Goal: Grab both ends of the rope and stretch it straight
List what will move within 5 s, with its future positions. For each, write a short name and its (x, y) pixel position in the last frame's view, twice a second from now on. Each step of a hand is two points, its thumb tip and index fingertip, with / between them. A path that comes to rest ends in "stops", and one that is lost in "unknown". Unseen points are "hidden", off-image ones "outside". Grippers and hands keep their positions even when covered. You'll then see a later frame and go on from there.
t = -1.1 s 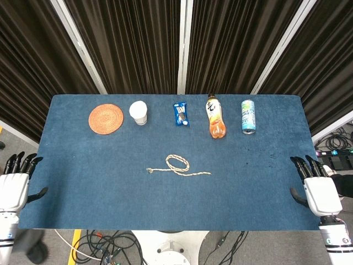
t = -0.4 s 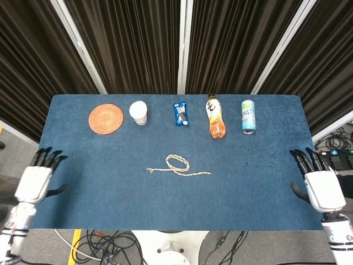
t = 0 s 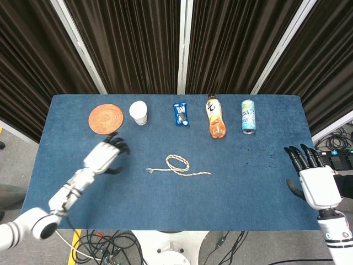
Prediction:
beige braided rope: (178, 167) (178, 167) (178, 167) (178, 167) (177, 167) (177, 167) (175, 167) (174, 168) (174, 168) (173, 168) (170, 167)
left robot hand: (122, 168)/(129, 153) (147, 170)/(153, 159) (155, 171)/(161, 162) (156, 172)/(160, 165) (154, 172)/(158, 166) (151, 172)/(155, 165) (146, 172)/(150, 166) (144, 173)/(147, 167) (144, 173)/(147, 167) (143, 174)/(147, 168) (135, 171)/(138, 165)
right robot hand: (288, 179)/(285, 148) (287, 180)/(285, 148) (289, 181)/(287, 149) (291, 181)/(289, 150) (286, 182)/(283, 152) (269, 183)/(261, 158) (237, 178)/(230, 165) (207, 173)/(201, 166) (200, 175)/(196, 169) (199, 174)/(195, 169) (207, 170)/(203, 165)

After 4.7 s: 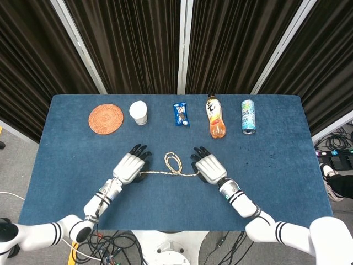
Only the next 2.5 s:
beige braided rope: (173, 168) (171, 166) (178, 167) (181, 167) (178, 171) (177, 175)
left robot hand: (143, 174)/(147, 168) (127, 169)/(130, 163) (104, 166)/(105, 160) (91, 166)/(91, 160) (93, 169)/(94, 159) (94, 171)/(97, 155)
right robot hand: (199, 174)/(195, 169) (216, 169)/(212, 163) (251, 168)/(249, 163) (269, 170)/(268, 165) (265, 174)/(263, 164) (265, 176)/(261, 158)

